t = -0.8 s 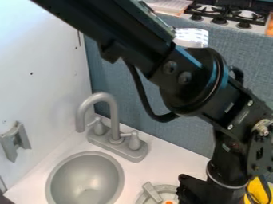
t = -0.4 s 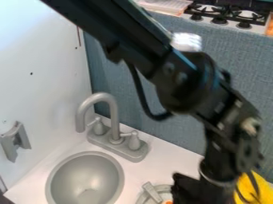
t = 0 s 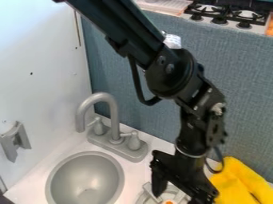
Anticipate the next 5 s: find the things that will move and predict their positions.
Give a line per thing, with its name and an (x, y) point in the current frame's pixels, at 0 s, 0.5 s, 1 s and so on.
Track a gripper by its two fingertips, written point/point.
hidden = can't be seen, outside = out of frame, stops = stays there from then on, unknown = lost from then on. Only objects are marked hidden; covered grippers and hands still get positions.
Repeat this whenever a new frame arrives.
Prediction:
small orange and white toy food: (169, 202) (169, 202) (169, 202) (169, 202) (176, 199) (228, 200) hidden hidden hidden hidden hidden
black robot gripper: (156, 196)/(189, 202) (156, 196)/(185, 202) (151, 201)/(179, 202) (150, 202)/(175, 202) (163, 201)/(183, 202) (215, 202)/(235, 202) outside outside outside outside outside

